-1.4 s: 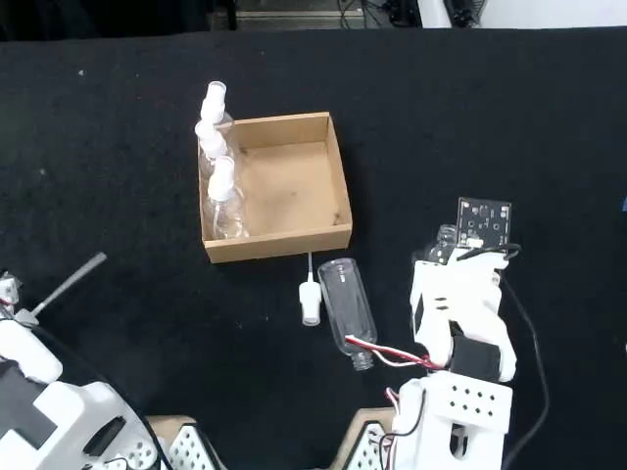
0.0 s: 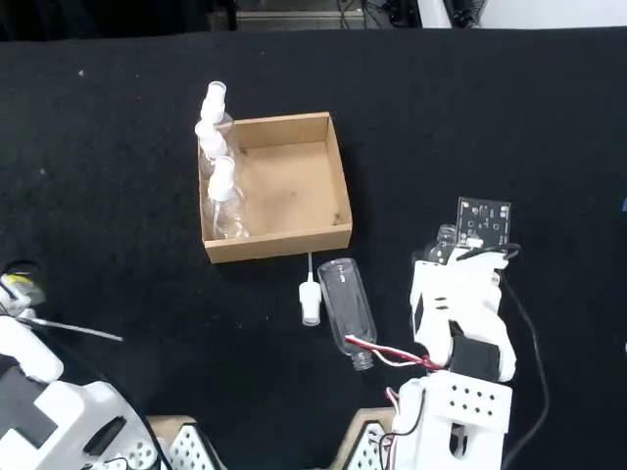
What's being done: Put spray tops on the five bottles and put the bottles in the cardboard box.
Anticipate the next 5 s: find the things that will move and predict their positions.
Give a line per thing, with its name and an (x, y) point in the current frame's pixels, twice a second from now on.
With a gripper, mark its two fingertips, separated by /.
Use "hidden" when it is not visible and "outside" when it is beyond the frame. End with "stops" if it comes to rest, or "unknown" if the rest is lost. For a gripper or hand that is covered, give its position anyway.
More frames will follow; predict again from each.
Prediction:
white spray top: (47, 323) (45, 327) (43, 330) (40, 309) (34, 191) (136, 77) (206, 57) (211, 59) (226, 56) (250, 52) (266, 58)
clear plastic bottle: (438, 269) (438, 269) (438, 269) (438, 269) (438, 269) (440, 263) (398, 238) (337, 219) (314, 217) stops
left gripper: (20, 323)/(22, 307) (17, 323)/(22, 308) (14, 323)/(22, 309) (10, 295)/(20, 282) (0, 157)/(10, 145) (113, 27)/(136, 16) (192, 16)/(228, 9) (195, 22)/(234, 14) (212, 26)/(251, 19) (238, 33)/(277, 28) (255, 42)/(294, 39)
right gripper: (418, 255)/(460, 253) (418, 255)/(460, 253) (418, 255)/(460, 253) (418, 255)/(460, 253) (418, 255)/(460, 253) (420, 249)/(463, 246) (373, 226)/(419, 218) (306, 210)/(349, 190) (281, 208)/(322, 183) stops

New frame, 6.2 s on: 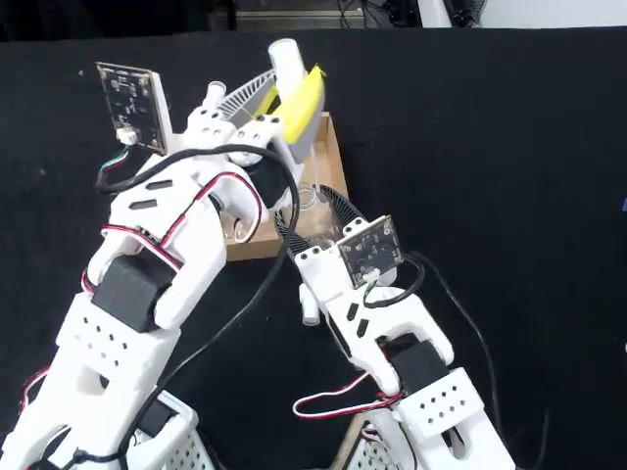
white spray top: (293, 86) (275, 100) (270, 105) (285, 111) (298, 137) (301, 179) (302, 186) (327, 177) (371, 154) (365, 104) (327, 99)
clear plastic bottle: (312, 220) (312, 220) (312, 220) (312, 220) (312, 220) (312, 220) (312, 220) (330, 215) (353, 191) (353, 145) (322, 137)
left gripper: (280, 69)/(318, 68) (259, 83)/(302, 85) (254, 85)/(297, 90) (268, 91)/(312, 97) (286, 104)/(340, 120) (287, 110)/(352, 139) (236, 85)/(260, 87) (76, 160)/(92, 155) (35, 211)/(47, 204) (49, 221)/(60, 215) (57, 218)/(68, 212)
right gripper: (277, 211)/(317, 186) (277, 211)/(317, 186) (277, 211)/(317, 186) (277, 211)/(317, 186) (277, 211)/(317, 186) (277, 211)/(318, 186) (277, 210)/(318, 186) (299, 199)/(346, 180) (329, 168)/(382, 160) (327, 121)/(380, 109) (297, 115)/(343, 102)

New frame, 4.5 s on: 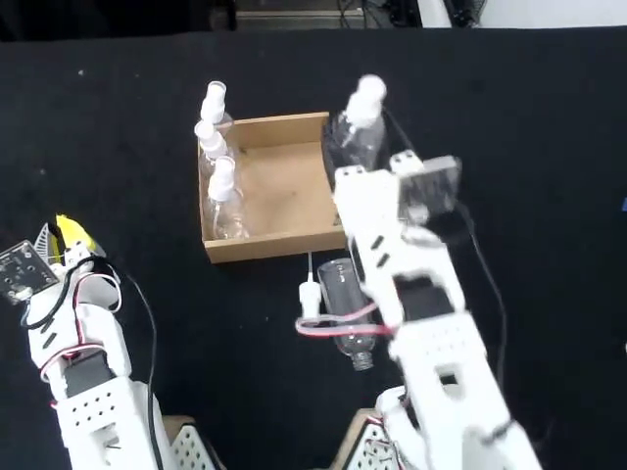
white spray top: (365, 104) (327, 99) (320, 114) (319, 120) (327, 120) (336, 118) (333, 119) (327, 121) (313, 128) stops
clear plastic bottle: (353, 145) (322, 137) (317, 150) (317, 156) (321, 157) (324, 155) (322, 156) (317, 159) (315, 165) stops
right gripper: (327, 121)/(380, 109) (297, 115)/(343, 102) (293, 124)/(338, 117) (294, 132)/(336, 123) (298, 133)/(342, 123) (302, 131)/(349, 121) (300, 132)/(346, 122) (294, 136)/(341, 125) (289, 143)/(332, 129) (287, 144)/(333, 130) (287, 143)/(346, 128)

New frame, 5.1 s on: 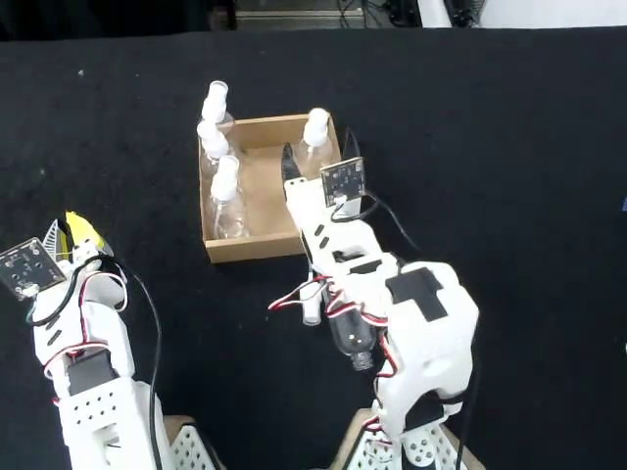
clear plastic bottle: (348, 311) (348, 311) (348, 311) (348, 311) (348, 311) (348, 311) (348, 312) (372, 303) (417, 289) (445, 293) (460, 296)
right gripper: (287, 143)/(349, 127) (290, 139)/(354, 123) (300, 150)/(367, 133) (312, 199)/(376, 183) (369, 208)/(422, 196) (361, 248)/(406, 227) (327, 298)/(372, 283) (352, 303)/(392, 289) (401, 291)/(438, 283) (436, 284)/(466, 298) (456, 275)/(484, 306)

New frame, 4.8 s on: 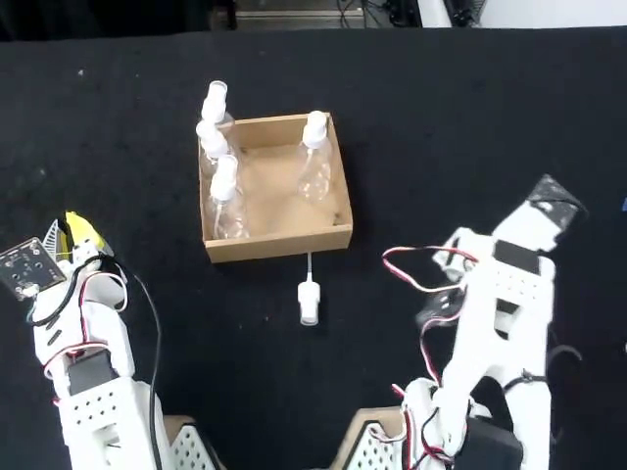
clear plastic bottle: (462, 295) (460, 296) (460, 296) (468, 292) (476, 287) (516, 305) (520, 310) hidden hidden (511, 309) (491, 287)
right gripper: (457, 280)/(482, 307) (464, 266)/(494, 301) (471, 264)/(503, 299) (470, 279)/(505, 294) (467, 298)/(505, 287) (495, 315)/(538, 299) (498, 316)/(541, 300) (496, 317)/(539, 301) (494, 319)/(536, 302) (492, 319)/(534, 302) (471, 291)/(513, 283)

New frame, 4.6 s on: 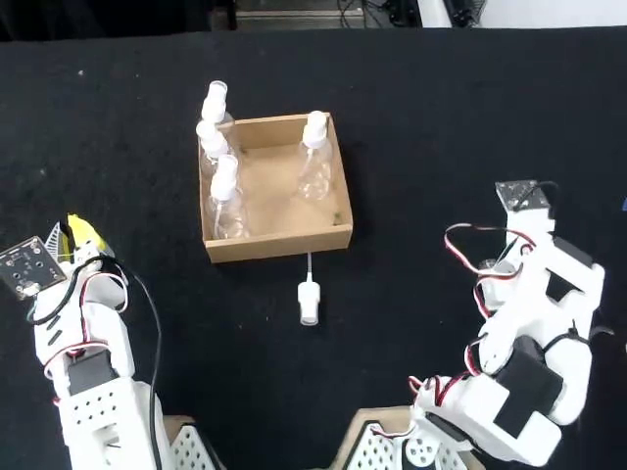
clear plastic bottle: (511, 309) (486, 281) (458, 255) (462, 251) (477, 258) stops
white spray top: (310, 296) (310, 296) (310, 296) (310, 296) hidden hidden hidden hidden hidden hidden (204, 343)
left gripper: (60, 220)/(70, 214) (54, 216)/(65, 211) (71, 219)/(85, 215) (212, 272)/(226, 278) (294, 296)/(322, 306) (298, 291)/(333, 298) (292, 291)/(323, 296) (296, 299)/(322, 304) (289, 313)/(308, 317) (253, 331)/(269, 340) (191, 344)/(202, 358)
right gripper: (492, 319)/(533, 302) (466, 284)/(508, 279) (438, 247)/(483, 250) (449, 227)/(495, 239) (468, 230)/(511, 248) stops

